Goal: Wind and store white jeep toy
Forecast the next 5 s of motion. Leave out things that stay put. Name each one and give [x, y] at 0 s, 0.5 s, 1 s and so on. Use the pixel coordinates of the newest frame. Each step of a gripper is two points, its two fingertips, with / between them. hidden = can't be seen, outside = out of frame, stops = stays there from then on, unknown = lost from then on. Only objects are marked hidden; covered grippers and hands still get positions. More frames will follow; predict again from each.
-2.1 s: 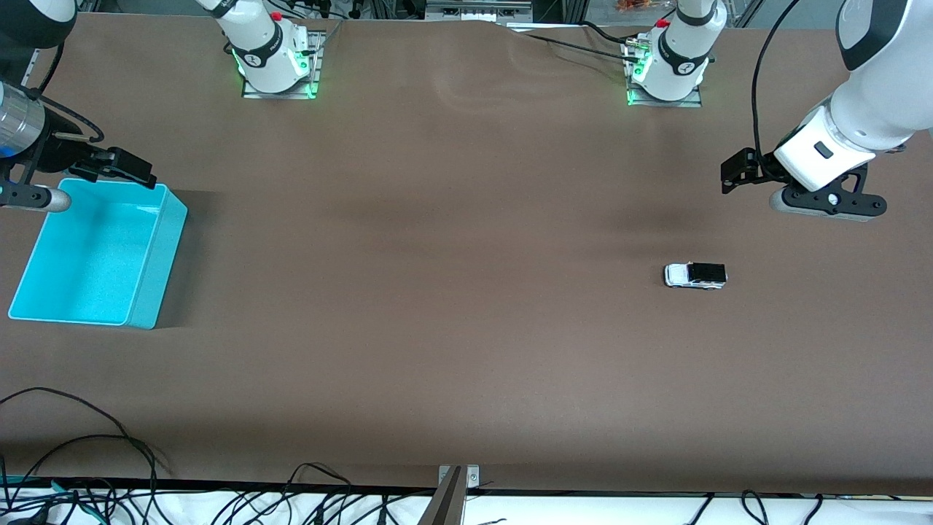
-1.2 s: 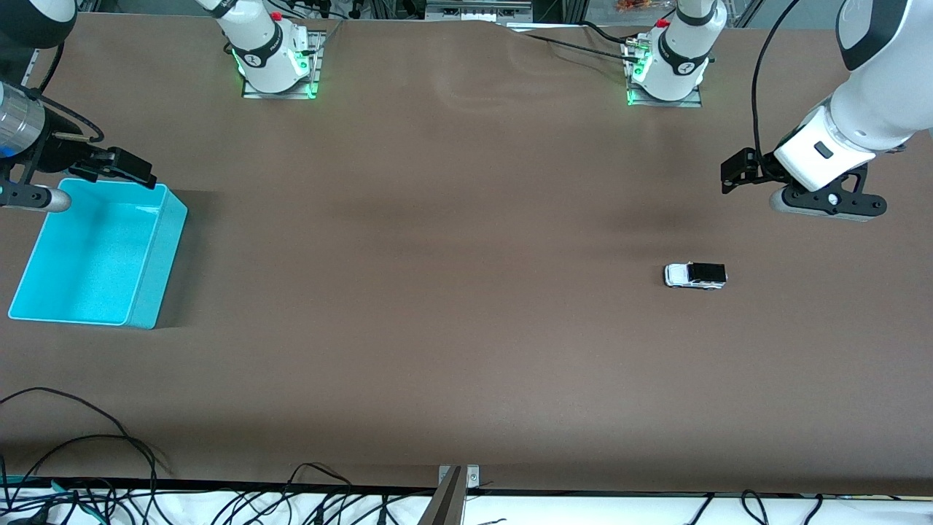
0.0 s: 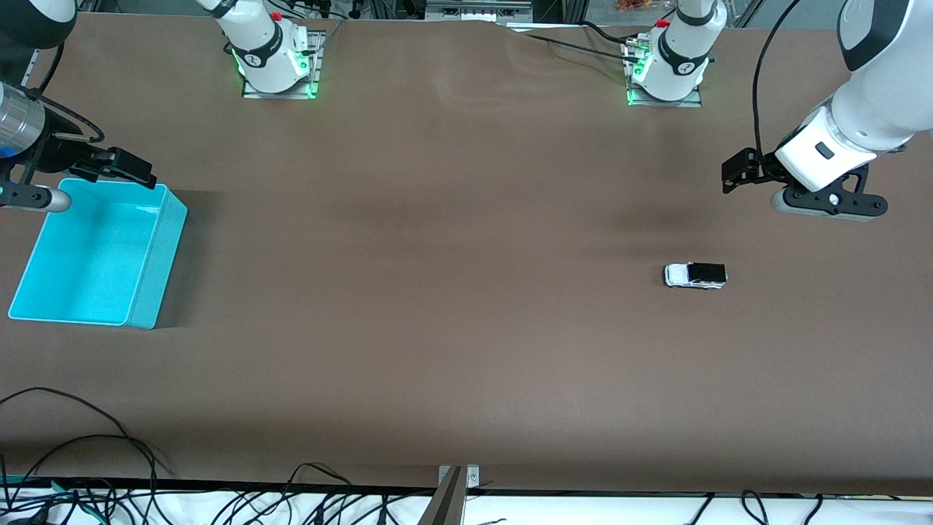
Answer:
white toy jeep: [695, 276] [695, 276] [695, 276] [695, 276] [695, 276] [695, 276] [695, 276] [695, 275] [695, 275] [695, 274] [734, 275]
robot's left gripper: [727, 187]/[781, 194] [727, 186]/[781, 193] [727, 186]/[781, 193] [732, 195]/[781, 214] [751, 220]/[786, 257] [728, 247]/[744, 288] [708, 257]/[712, 296] [704, 252]/[705, 290] [699, 260]/[698, 288] [699, 266]/[698, 285] [732, 267]/[733, 287]

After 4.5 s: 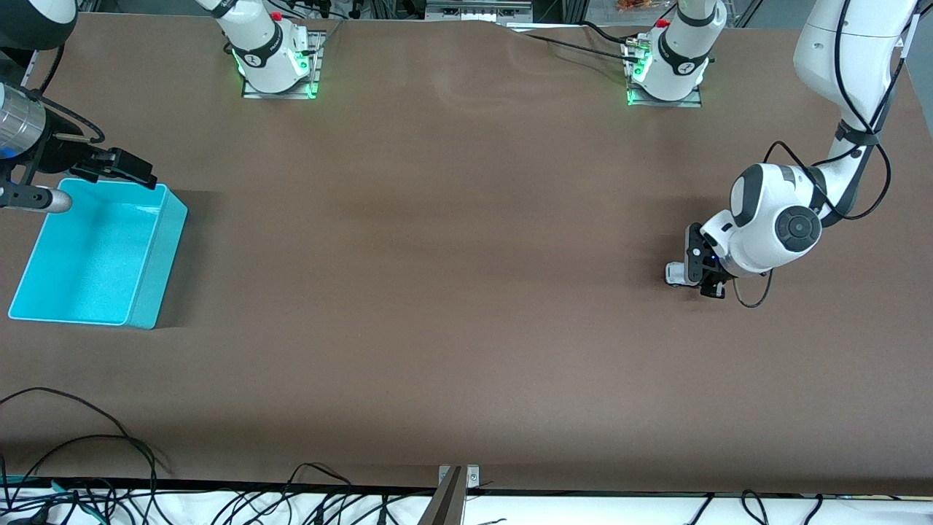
white toy jeep: [695, 274] [734, 275] [773, 275] [795, 276] [798, 274] [767, 273] [714, 271] [610, 269] [486, 267] [353, 266] [261, 265]
robot's left gripper: [699, 266]/[698, 285] [732, 267]/[733, 287] [786, 267]/[788, 287] [799, 266]/[801, 286] [807, 266]/[809, 286] [811, 258]/[812, 295] [816, 242]/[826, 282] [789, 236]/[812, 273] [734, 196]/[775, 227] [744, 188]/[790, 214] [779, 190]/[833, 212]
robot's right gripper: [98, 178]/[151, 184] [98, 178]/[151, 184] [98, 178]/[151, 184] [98, 178]/[151, 184] [98, 178]/[151, 184] [98, 178]/[151, 184] [89, 179]/[143, 185] [98, 180]/[153, 185] [105, 183]/[159, 184] [103, 193]/[156, 177] [111, 201]/[161, 179]

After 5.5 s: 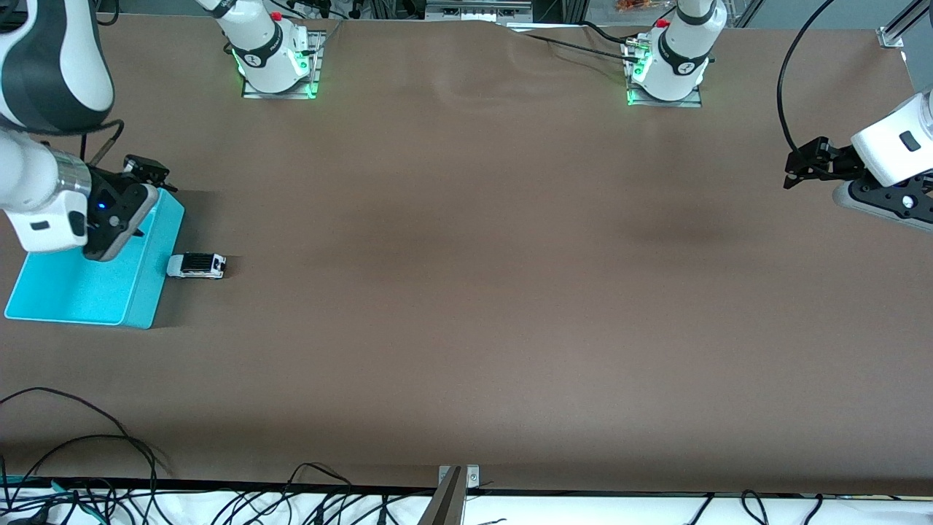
white toy jeep: [197, 265] [197, 265] [197, 265] [197, 264] [189, 266] [169, 270] [142, 267] [86, 232] [99, 227] [111, 230] [114, 230]
robot's left gripper: [789, 183]/[848, 201] [774, 172]/[831, 188] stops
robot's right gripper: [141, 232]/[171, 190] [165, 262]/[178, 218] [181, 270]/[189, 231] [188, 277]/[194, 240] [194, 273]/[197, 254] [185, 288]/[187, 267] [125, 281]/[128, 257] [69, 241]/[72, 219] [97, 234]/[98, 214] [107, 239]/[108, 219] [103, 250]/[105, 212]

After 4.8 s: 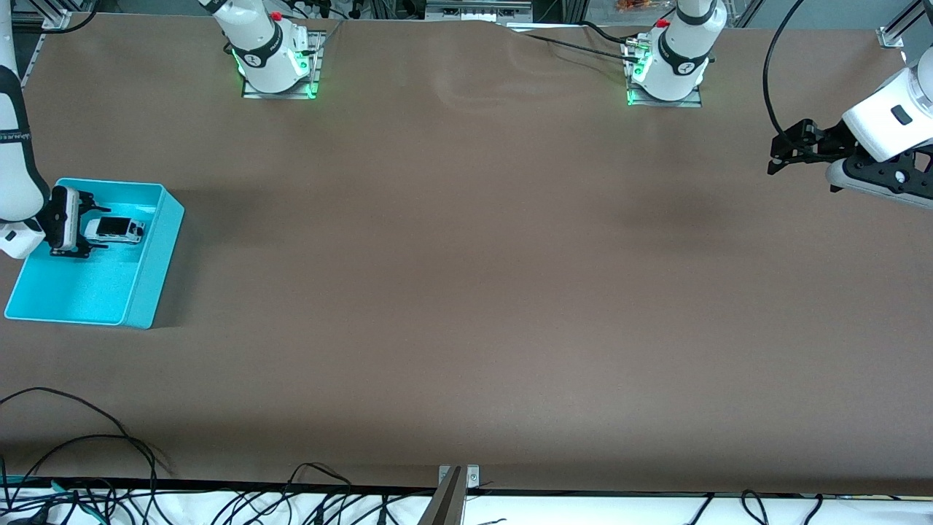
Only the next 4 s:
robot's right gripper: [104, 245]/[107, 212] [86, 259]/[89, 217] [70, 248]/[89, 202] [93, 246]/[133, 213] [105, 223]/[157, 206] [112, 208]/[167, 196] [128, 180]/[183, 174] [115, 189]/[171, 185] [115, 196]/[171, 192]

